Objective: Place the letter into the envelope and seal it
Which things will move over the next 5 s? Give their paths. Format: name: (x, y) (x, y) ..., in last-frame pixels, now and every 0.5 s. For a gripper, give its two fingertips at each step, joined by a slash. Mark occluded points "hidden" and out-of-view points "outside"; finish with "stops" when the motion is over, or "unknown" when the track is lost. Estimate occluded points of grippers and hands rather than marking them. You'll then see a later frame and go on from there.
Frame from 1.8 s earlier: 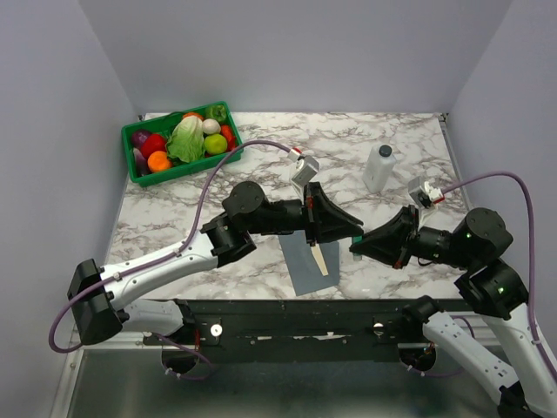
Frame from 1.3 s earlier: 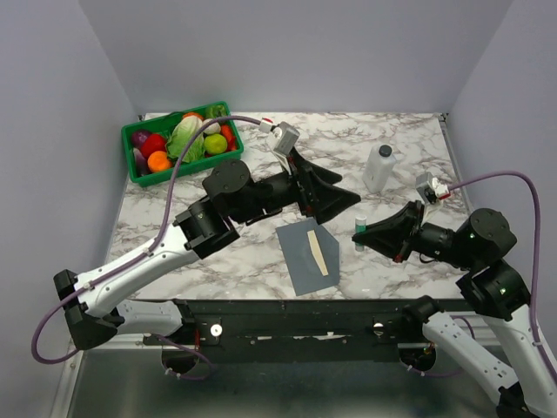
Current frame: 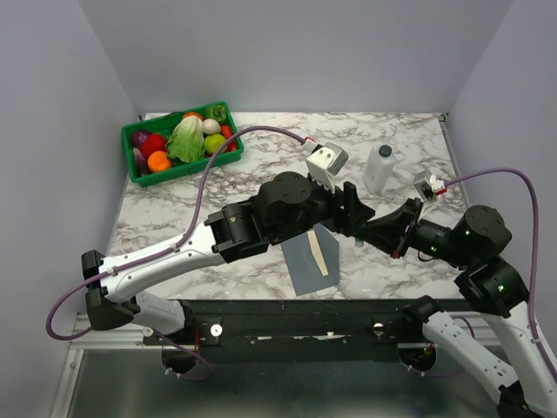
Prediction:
green and white glue stick: (359, 231) (360, 230) (360, 239) (363, 246) (368, 235) (368, 230) (369, 229) (369, 229) (369, 229) (369, 229) (372, 246)
robot's left gripper: (353, 199)/(374, 211) (369, 208)/(371, 209) (376, 229)/(379, 243) (354, 197)/(370, 224) (331, 184)/(354, 204) (345, 178)/(377, 195) (352, 195)/(378, 209) (359, 199)/(382, 211) (365, 201)/(383, 210) (372, 204)/(383, 210) (381, 217)/(381, 217)
robot's right gripper: (355, 227)/(355, 227) (355, 226)/(355, 226) (357, 247)/(357, 247) (355, 242)/(355, 242) (369, 232)/(369, 232) (364, 227)/(364, 227) (364, 225)/(364, 225) (364, 225)/(364, 225) (364, 225)/(364, 225) (364, 225)/(364, 225) (365, 231)/(365, 231)

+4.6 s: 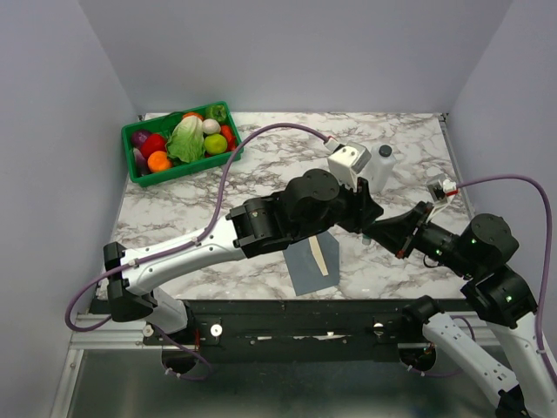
green and white glue stick: (369, 229) (373, 252) (373, 264) (367, 243) (367, 238) (367, 238) (369, 237) (373, 235) (368, 239) (361, 239) (354, 239)
robot's left gripper: (375, 206)/(382, 210) (384, 226)/(384, 226) (386, 243)/(382, 281) (349, 190)/(374, 211) (356, 200)/(383, 220) (359, 203)/(381, 218) (344, 202)/(374, 222) (309, 191)/(341, 206) (284, 210)/(312, 226) (279, 211)/(306, 224) (300, 212)/(327, 227)
robot's right gripper: (364, 225)/(364, 225) (367, 237)/(367, 237) (367, 264)/(367, 264) (359, 237)/(359, 237) (362, 233)/(362, 233) (363, 233)/(363, 233) (366, 231)/(366, 231) (369, 233)/(369, 233) (362, 239)/(362, 239) (349, 238)/(349, 238) (350, 238)/(350, 238)

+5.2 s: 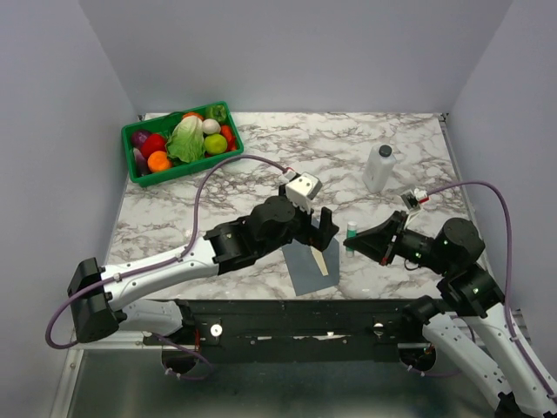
green and white glue stick: (351, 239) (351, 239) (352, 238) (350, 238) (348, 237) (338, 228) (332, 212) (332, 209) (331, 209) (331, 212) (330, 214)
robot's left gripper: (311, 211)/(337, 228) (324, 214)/(350, 232) (324, 212)/(351, 230) (321, 212)/(348, 231) (273, 222)/(300, 234) (265, 229)/(288, 244) (282, 240)/(298, 262) (290, 243)/(304, 266) stops
robot's right gripper: (347, 239)/(347, 239) (346, 239)/(346, 239) (346, 238)/(346, 238) (346, 240)/(346, 240) (344, 238)/(344, 238) (337, 228)/(337, 228) (331, 208)/(331, 208) (330, 206)/(330, 206) (329, 207)/(329, 207) (330, 212)/(330, 212) (330, 213)/(330, 213)

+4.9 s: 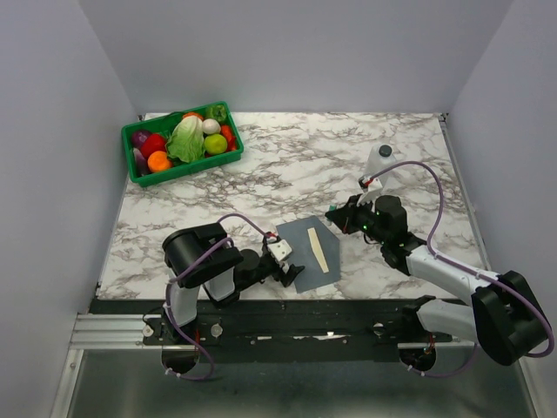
green and white glue stick: (331, 213) (325, 214) (317, 213) (312, 213) (310, 215) (309, 218) (309, 221) (309, 222) (311, 223) (311, 225) (312, 227)
robot's right gripper: (330, 213)/(330, 213) (323, 213)/(323, 213) (315, 212)/(315, 212) (308, 211)/(308, 211) (308, 212)/(308, 212) (308, 218)/(308, 218) (307, 220)/(307, 220) (306, 222)/(306, 222) (311, 223)/(311, 223) (306, 225)/(306, 225) (312, 228)/(312, 228)

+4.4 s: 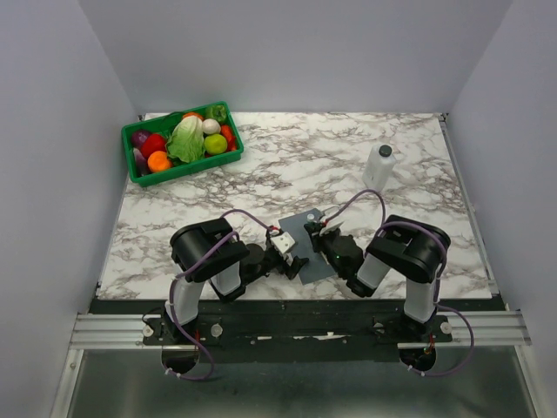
green and white glue stick: (311, 224) (311, 227) (312, 229) (313, 232) (315, 233) (312, 238) (318, 238) (321, 238) stops
robot's right gripper: (307, 224)/(307, 224) (312, 227)/(312, 227) (307, 231)/(307, 231) (314, 233)/(314, 233) (313, 235)/(313, 235) (307, 239)/(307, 239) (316, 239)/(316, 239) (319, 236)/(319, 236) stops

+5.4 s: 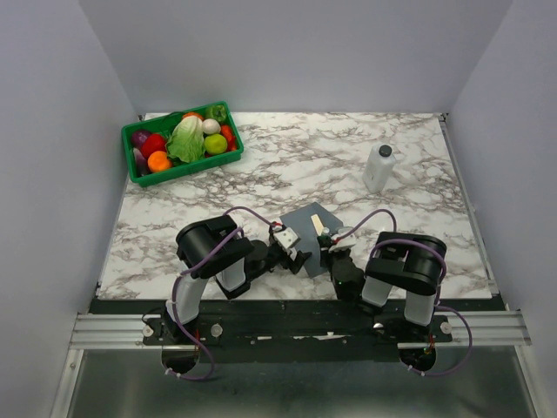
green and white glue stick: (326, 237) (324, 235) (322, 234) (320, 233) (317, 231) (312, 228) (315, 229) (324, 233) (324, 235) stops
robot's right gripper: (323, 235)/(323, 235) (317, 231)/(317, 231) (318, 233)/(318, 233) (318, 234)/(318, 234) (314, 231)/(314, 231) (310, 227)/(310, 227) (314, 229)/(314, 229) (322, 231)/(322, 231) (326, 235)/(326, 235) (327, 241)/(327, 241) (321, 240)/(321, 240)

